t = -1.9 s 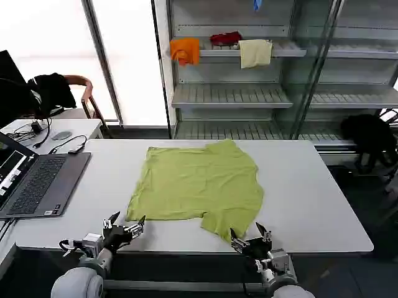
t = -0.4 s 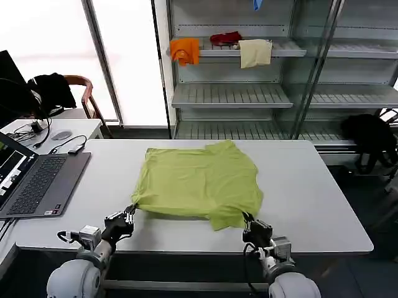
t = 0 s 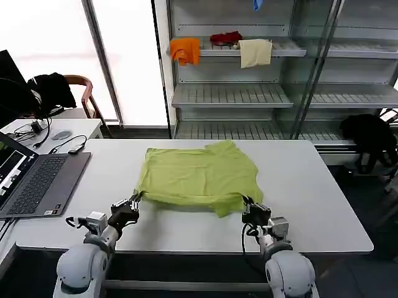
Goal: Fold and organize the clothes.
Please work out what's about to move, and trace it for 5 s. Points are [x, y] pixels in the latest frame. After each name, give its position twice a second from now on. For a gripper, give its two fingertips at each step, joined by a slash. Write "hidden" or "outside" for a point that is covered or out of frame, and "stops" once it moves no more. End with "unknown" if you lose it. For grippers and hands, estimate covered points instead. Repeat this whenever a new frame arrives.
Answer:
green t-shirt: [201, 176] [200, 173] [199, 171] [199, 172] [199, 172] [199, 172] [199, 172] [201, 173] [200, 178] [195, 196] [192, 207]
robot's left gripper: [143, 189]/[143, 189] [142, 178]/[143, 178] [134, 175]/[153, 178] [130, 172]/[150, 175] [129, 179]/[149, 182] [131, 181]/[151, 185] [143, 187]/[143, 187] [143, 191]/[143, 191] [138, 197]/[138, 197] [129, 221]/[129, 221] [125, 232]/[125, 232]
robot's right gripper: [242, 184]/[242, 184] [237, 171]/[237, 171] [228, 166]/[247, 163] [237, 159]/[257, 156] [244, 170]/[264, 168] [246, 187]/[264, 184] [252, 191]/[252, 191] [251, 193]/[251, 193] [249, 200]/[249, 200] [249, 217]/[249, 217] [249, 230]/[249, 230]

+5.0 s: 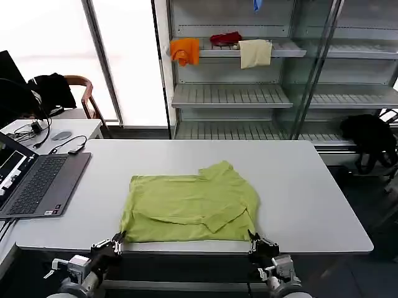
green t-shirt: [192, 207] [192, 208] [192, 208] [192, 209] [192, 208] [192, 208] [192, 207] [192, 206] [192, 208] [192, 212] [192, 216]
robot's left gripper: [125, 232]/[125, 232] [109, 223]/[132, 227] [115, 192]/[138, 196] [127, 171]/[146, 174] [131, 173]/[149, 176] [132, 176]/[148, 179] [142, 178]/[142, 178] [142, 175]/[142, 175] [141, 174]/[141, 174] [139, 186]/[139, 186] [137, 194]/[138, 194]
robot's right gripper: [249, 230]/[249, 230] [243, 219]/[266, 213] [231, 183]/[252, 178] [221, 165]/[239, 162] [220, 164]/[237, 161] [225, 169]/[229, 168] [225, 172]/[225, 172] [220, 169]/[220, 169] [219, 165]/[219, 165] [227, 182]/[227, 182] [232, 194]/[232, 194]

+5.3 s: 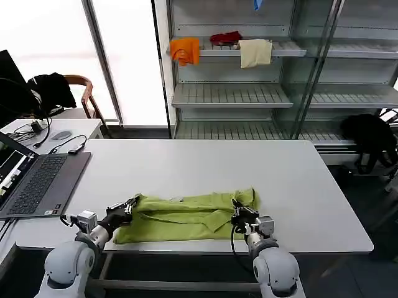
green t-shirt: [192, 217] [192, 217] [192, 217] [193, 217] [194, 217] [196, 217] [187, 216] [170, 214] [140, 209] [143, 209] [157, 210]
robot's left gripper: [129, 197]/[148, 200] [127, 198]/[146, 201] [119, 199]/[140, 200] [114, 207]/[136, 205] [128, 210]/[128, 210] [134, 211]/[134, 211] [131, 209]/[131, 209] [105, 198]/[105, 198] [72, 182]/[72, 182] [121, 180]/[121, 180] [171, 188]/[171, 188]
robot's right gripper: [223, 201]/[243, 197] [237, 199]/[258, 194] [248, 181]/[271, 178] [248, 175]/[271, 172] [250, 173]/[273, 170] [252, 171]/[276, 168] [252, 171]/[275, 168] [254, 172]/[278, 170] [256, 174]/[279, 172] [257, 176]/[280, 174] [255, 177]/[279, 175]

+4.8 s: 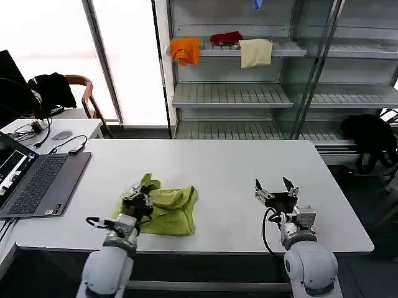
green t-shirt: [155, 209] [159, 210] [160, 211] [160, 211] [160, 211] [160, 211] [161, 211] [162, 211] [163, 211] [137, 202] [98, 190]
robot's left gripper: [154, 185]/[155, 185] [182, 190]/[184, 190] [180, 193]/[201, 200] [173, 186]/[195, 193] [128, 185]/[150, 187] [121, 196]/[142, 197] [123, 202]/[144, 203] [134, 207]/[138, 207] [140, 209]/[141, 209] [132, 202]/[132, 202] [82, 181]/[82, 181]

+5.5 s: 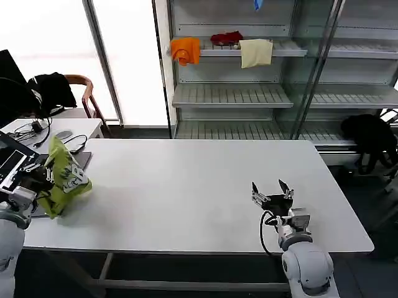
green t-shirt: [62, 179] [101, 200] [145, 205] [162, 207] [162, 207] [162, 207] [160, 208] [178, 207] [206, 205] [211, 206] [217, 207]
robot's left gripper: [54, 158]/[55, 158] [128, 190]/[130, 191] [178, 192]/[183, 196] [205, 190]/[223, 202] [175, 177]/[195, 186] [119, 167]/[143, 172] [96, 170]/[120, 172] [92, 175]/[116, 176] [92, 177]/[116, 178] [94, 179]/[117, 180] [90, 182]/[113, 182]
robot's right gripper: [253, 180]/[276, 177] [258, 183]/[281, 180] [254, 182]/[277, 179] [241, 185]/[263, 183] [208, 191]/[227, 190] [188, 203]/[200, 202] [186, 208]/[186, 208] [202, 195]/[202, 195] [233, 193]/[234, 193] [234, 192]/[255, 188] [202, 185]/[222, 178]

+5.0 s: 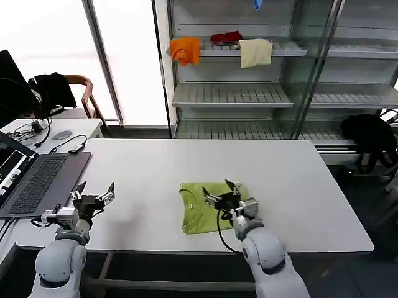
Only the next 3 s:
robot's left gripper: [90, 182]/[113, 182] [87, 184]/[110, 184] [88, 186]/[112, 186] [89, 188]/[112, 188] [90, 188]/[113, 187] [100, 187]/[123, 186] [104, 185]/[126, 185]
robot's right gripper: [202, 185]/[222, 178] [190, 185]/[208, 177] [192, 189]/[210, 182] [194, 181]/[212, 175] [224, 178]/[244, 171] [276, 183]/[299, 179] [292, 187]/[316, 184]

